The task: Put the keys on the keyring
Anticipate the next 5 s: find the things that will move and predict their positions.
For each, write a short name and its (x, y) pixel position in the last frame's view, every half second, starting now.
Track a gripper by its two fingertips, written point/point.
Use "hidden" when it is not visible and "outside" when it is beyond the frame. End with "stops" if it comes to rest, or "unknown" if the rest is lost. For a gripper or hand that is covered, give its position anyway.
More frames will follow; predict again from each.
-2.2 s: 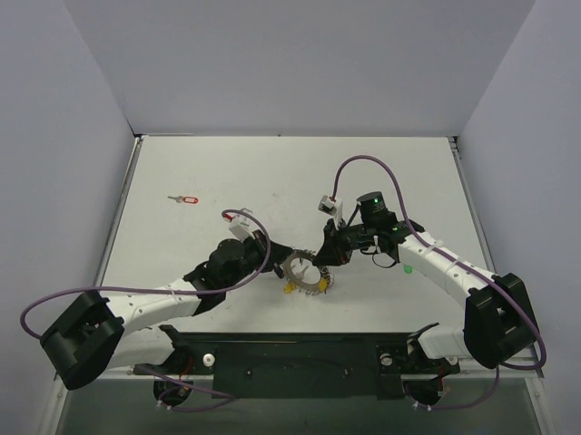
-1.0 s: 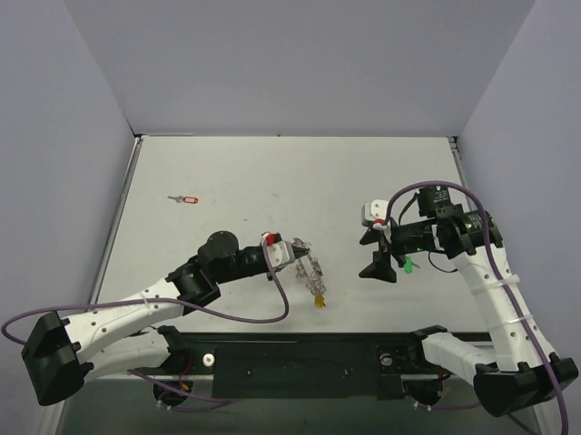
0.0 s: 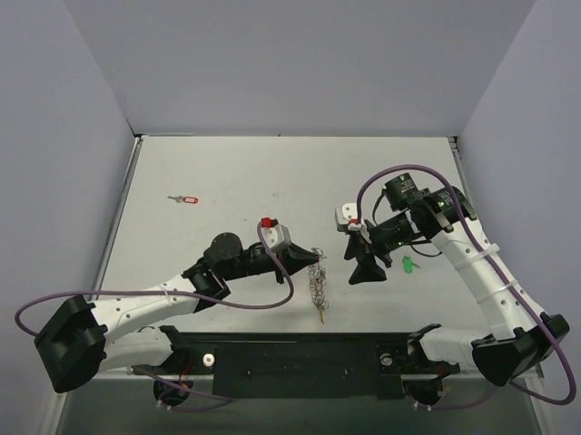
large metal keyring with small rings and yellow-tagged keys: (318, 280) (319, 277) (319, 286) (319, 282) (319, 282) (318, 287) (318, 285) (321, 285) (324, 285) (334, 285) (339, 279)
robot's left gripper: (318, 257)/(318, 257) (322, 262)/(322, 262) (322, 264)/(322, 264) (322, 265)/(322, 265) (321, 266)/(321, 266) (321, 267)/(321, 267) (322, 266)/(322, 266) (322, 263)/(322, 263) (316, 259)/(318, 267) (313, 262)/(316, 274) (330, 269)/(333, 276)
robot's right gripper: (349, 281)/(344, 260) (339, 271)/(336, 259) (336, 284)/(333, 275) (327, 275)/(326, 256) (336, 284)/(333, 272) (331, 278)/(327, 267) (327, 278)/(324, 270) (323, 269)/(322, 266) (325, 268)/(324, 266) (340, 272)/(340, 269) (346, 266)/(346, 264)

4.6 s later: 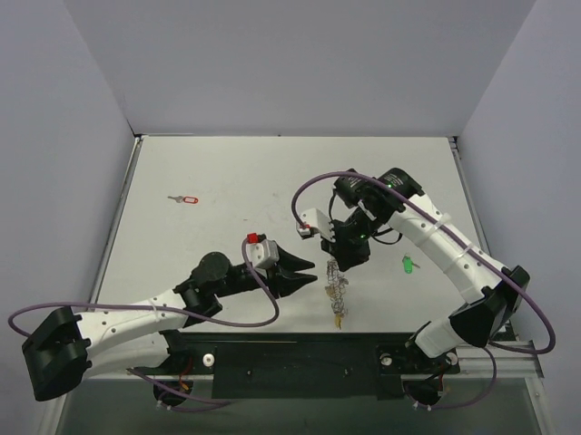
large metal keyring with small rings and yellow-tagged keys: (336, 285) (340, 278) (337, 278) (338, 281) (332, 281) (324, 280) (324, 281) (324, 282) (328, 282) (332, 283) (339, 282)
robot's left gripper: (314, 265)/(317, 276) (330, 268)/(333, 274) (335, 260)/(338, 266) (341, 265)/(341, 265) (333, 270)/(333, 270) (323, 264)/(323, 264) (324, 266)/(324, 266) (326, 265)/(326, 265) (327, 264)/(327, 264) (327, 262)/(330, 267) (319, 258)/(323, 271)
robot's right gripper: (342, 270)/(341, 268) (346, 266)/(346, 264) (346, 267)/(346, 265) (348, 270)/(347, 268) (348, 272)/(347, 262) (360, 279)/(357, 253) (341, 270)/(337, 257) (332, 270)/(330, 261) (332, 271)/(330, 266) (333, 268)/(333, 266) (348, 267)/(348, 265)

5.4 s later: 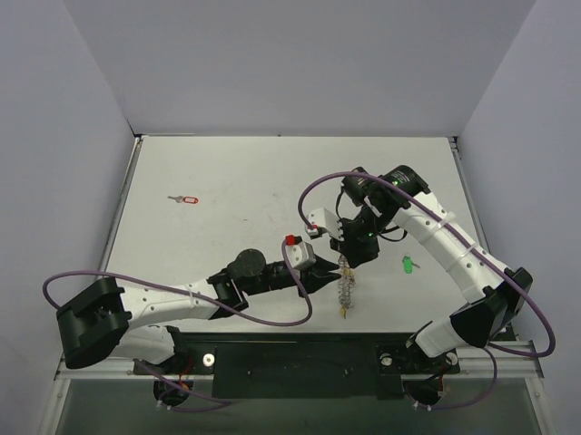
large metal keyring with small rings and yellow-tagged keys: (345, 281) (344, 283) (343, 283) (344, 283) (335, 287) (323, 291) (325, 291) (326, 290) stops
robot's left gripper: (338, 267)/(341, 274) (344, 265)/(346, 272) (347, 264)/(348, 267) (349, 265)/(349, 267) (350, 268)/(350, 268) (328, 277)/(328, 277) (327, 277)/(327, 277) (331, 274)/(331, 274) (332, 273)/(332, 273) stops
robot's right gripper: (352, 267)/(351, 265) (352, 268)/(351, 265) (352, 268)/(351, 266) (352, 269)/(352, 267) (352, 270)/(352, 268) (362, 286)/(356, 266) (348, 288)/(339, 270) (343, 284)/(336, 270) (337, 282)/(333, 274) stops

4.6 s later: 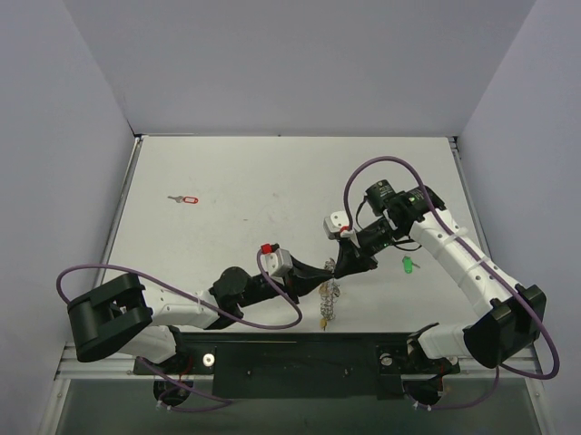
robot's left gripper: (332, 274)/(332, 274) (331, 268)/(333, 273) (332, 270)/(333, 275) (332, 271)/(334, 276) (324, 266)/(326, 274) (329, 281)/(330, 284) (334, 282)/(335, 286) (329, 273)/(332, 280) stops

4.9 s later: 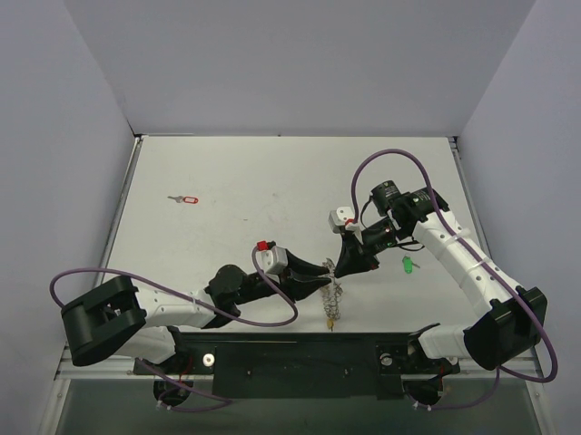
large metal keyring with small rings and yellow-tagged keys: (331, 289) (331, 289) (332, 289) (330, 289) (321, 290) (311, 288) (301, 271) (296, 278) (291, 269) stops
robot's left gripper: (329, 271)/(331, 279) (332, 270)/(334, 277) (333, 272)/(334, 275) (334, 272)/(334, 272) (321, 276)/(321, 276) (314, 281)/(314, 281) (303, 260)/(303, 260) (293, 255)/(293, 255) (290, 253)/(290, 253) (287, 244)/(287, 244) (287, 244)/(287, 244)
robot's right gripper: (335, 276)/(334, 273) (335, 276)/(334, 273) (335, 276)/(334, 273) (337, 279)/(335, 271) (358, 269)/(358, 247) (371, 266)/(376, 250) (390, 261)/(398, 250) (404, 265)/(414, 257) (407, 264)/(418, 259) (409, 255)/(422, 252) (414, 250)/(423, 251)

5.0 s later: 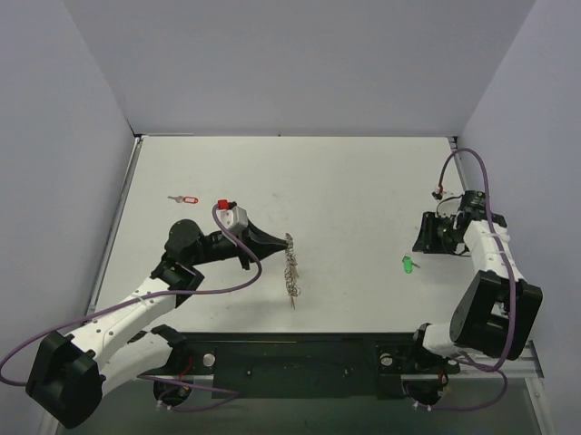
key with green tag: (409, 265) (409, 265) (409, 265) (409, 265) (409, 265) (409, 266) (408, 266) (405, 253) (395, 236) (369, 245) (328, 263)
robot's left gripper: (287, 244)/(287, 244) (285, 243)/(285, 243) (285, 243)/(285, 243) (285, 244)/(285, 244) (285, 244)/(285, 244) (285, 244)/(285, 244) (285, 244)/(285, 244) (285, 244)/(285, 244) (283, 240)/(283, 240) (293, 234)/(293, 234) (298, 250)/(298, 250)
robot's right gripper: (414, 250)/(423, 251) (410, 246)/(417, 248) (407, 253)/(413, 254) (406, 256)/(411, 258) (405, 256)/(409, 258) (406, 256)/(409, 257) (406, 257)/(408, 257) (401, 246)/(403, 246) (399, 226)/(399, 223) (371, 248)/(370, 245) (331, 255)/(330, 252)

